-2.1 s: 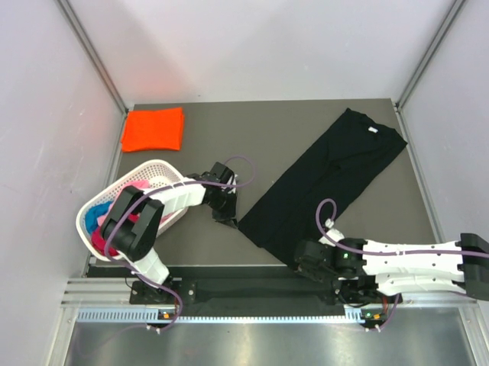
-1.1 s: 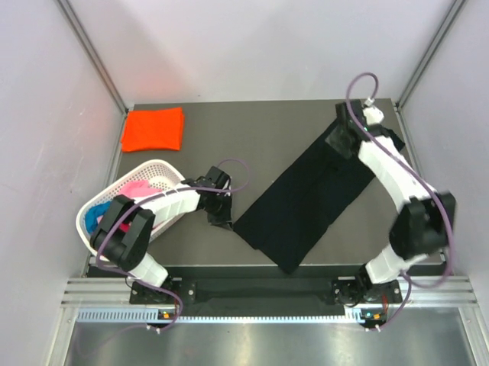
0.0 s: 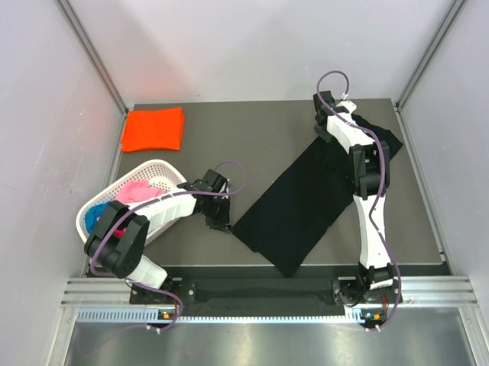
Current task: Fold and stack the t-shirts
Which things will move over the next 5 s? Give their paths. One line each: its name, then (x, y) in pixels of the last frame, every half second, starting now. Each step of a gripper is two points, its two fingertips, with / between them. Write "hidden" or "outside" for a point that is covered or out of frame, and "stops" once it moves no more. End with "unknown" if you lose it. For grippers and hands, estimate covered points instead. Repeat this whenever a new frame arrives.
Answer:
black t-shirt: (315, 191) (315, 191) (315, 191) (312, 189) (301, 187) (290, 186) (284, 186) (279, 186) stops
robot's left gripper: (231, 232)/(231, 232) (231, 231)/(231, 231) (231, 232)/(231, 232) (231, 232)/(231, 232) (229, 233)/(229, 233) (227, 242)/(227, 242) (233, 252)/(233, 252) (236, 260)/(236, 260) stops
robot's right gripper: (323, 135)/(327, 138) (320, 133)/(323, 135) (322, 134)/(324, 135) (321, 133)/(321, 133) (303, 126)/(303, 126) (282, 127)/(282, 127) (264, 129)/(264, 129) (248, 133)/(248, 133) (245, 140)/(255, 145) (286, 179)/(301, 184) (302, 250)/(316, 256)

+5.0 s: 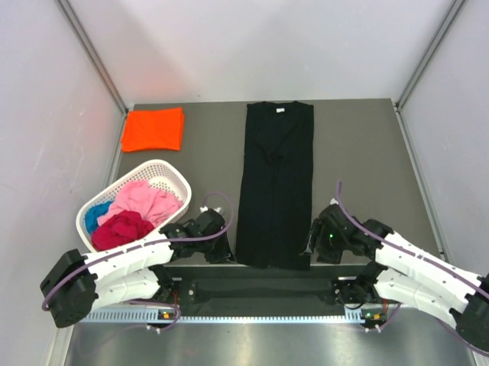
black t-shirt: (277, 186) (277, 186) (277, 188) (278, 189) (279, 182) (279, 167) (278, 160) (278, 157) stops
robot's left gripper: (235, 261)/(235, 261) (235, 261)/(235, 261) (236, 265)/(236, 265) (241, 266)/(241, 266) (250, 252)/(250, 252) (248, 203)/(248, 203) (245, 175)/(245, 175) (243, 161)/(243, 161) (248, 154)/(248, 154) (247, 150)/(247, 150) (232, 150)/(240, 148)
robot's right gripper: (302, 252)/(316, 258) (302, 264)/(311, 269) (309, 269)/(309, 269) (315, 267)/(315, 267) (313, 250)/(313, 250) (311, 199)/(311, 199) (304, 174)/(304, 174) (307, 160)/(307, 160) (308, 158)/(308, 158) (307, 157)/(307, 157) (305, 152)/(315, 154)

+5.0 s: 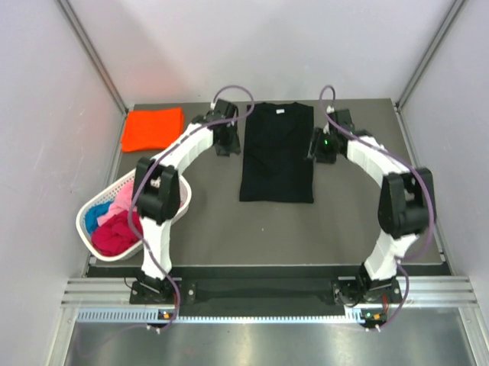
black t-shirt: (278, 153) (278, 153) (278, 154) (279, 165) stops
robot's left gripper: (231, 156)/(239, 154) (235, 195)/(243, 194) (243, 200)/(243, 200) (239, 218)/(243, 217) (246, 177)/(249, 176) (248, 168)/(251, 167) (246, 163)/(249, 163) (245, 163)/(248, 163) (245, 163)/(247, 162) (239, 159)/(248, 158) (236, 181)/(246, 179)
robot's right gripper: (306, 158)/(316, 161) (307, 195)/(316, 198) (311, 202)/(311, 202) (317, 221)/(321, 222) (311, 182)/(318, 183) (305, 161)/(312, 161) (305, 161)/(311, 161) (308, 163)/(308, 163) (309, 165)/(309, 165) (307, 163)/(316, 164) (308, 178)/(320, 179)

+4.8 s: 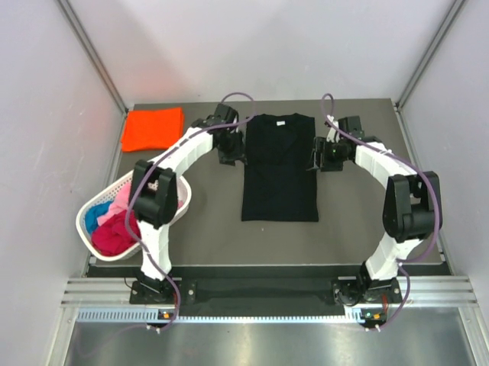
black t-shirt: (280, 169) (280, 169) (280, 169) (280, 169) (280, 169) (280, 169) (280, 169) (283, 173) (285, 182) (286, 184) (284, 172)
robot's left gripper: (236, 165)/(247, 163) (236, 209)/(246, 207) (242, 215)/(245, 214) (235, 210)/(246, 209) (235, 222)/(245, 217) (241, 223)/(250, 219) (246, 221)/(248, 220) (249, 224)/(249, 224) (253, 236)/(253, 236) (252, 220)/(252, 220) (250, 164)/(250, 164)
robot's right gripper: (309, 169)/(321, 170) (312, 203)/(321, 204) (317, 217)/(317, 217) (317, 213)/(323, 216) (318, 220)/(323, 227) (318, 215)/(322, 222) (317, 216)/(319, 219) (324, 223)/(324, 223) (336, 226)/(336, 226) (338, 221)/(338, 221) (326, 162)/(326, 162)

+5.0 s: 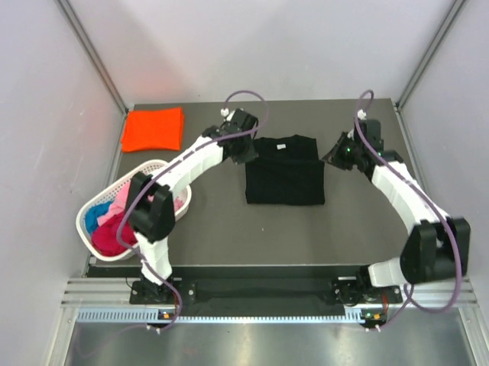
black t-shirt: (284, 171) (283, 164) (283, 158) (282, 158) (282, 159) (282, 161) (281, 166) stops
robot's left gripper: (251, 160)/(251, 160) (249, 136)/(249, 136) (255, 132)/(255, 132) (236, 140)/(245, 137) (244, 176)/(253, 174) (248, 182)/(248, 182) (241, 165)/(248, 163) (245, 156)/(252, 154) (245, 153)/(251, 151) (241, 163)/(251, 160) (244, 167)/(253, 164)
robot's right gripper: (325, 159)/(325, 159) (315, 133)/(315, 133) (318, 130)/(318, 130) (315, 137)/(325, 142) (312, 176)/(322, 180) (315, 188)/(315, 188) (313, 180)/(323, 183) (309, 149)/(320, 153) (315, 153)/(316, 153) (313, 154)/(321, 159) (314, 165)/(325, 171)

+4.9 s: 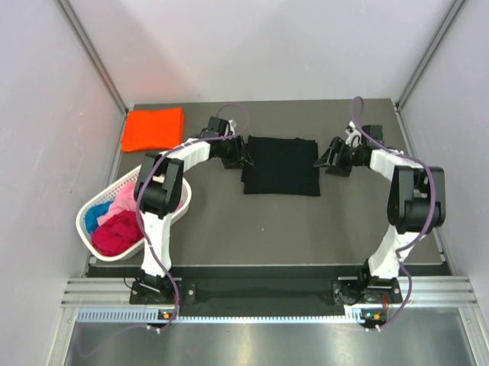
black t-shirt: (281, 166) (281, 166) (272, 159) (244, 151) (204, 137) (184, 130) (168, 126) (160, 128) stops
robot's left gripper: (243, 167)/(253, 164) (252, 165)/(252, 165) (243, 146)/(243, 146) (218, 133)/(218, 133) (179, 116)/(179, 116) (159, 106)/(159, 106) (143, 106)/(143, 106) (122, 114)/(136, 113) (147, 111)/(172, 106) (219, 162)/(242, 162) (222, 173)/(241, 175)
robot's right gripper: (314, 165)/(325, 171) (310, 166)/(322, 171) (311, 162)/(322, 167) (311, 160)/(322, 165) (310, 155)/(321, 160) (309, 155)/(321, 160) (309, 156)/(321, 160) (308, 158)/(321, 163) (311, 155)/(330, 162) (324, 169)/(345, 173) (329, 178)/(351, 181)

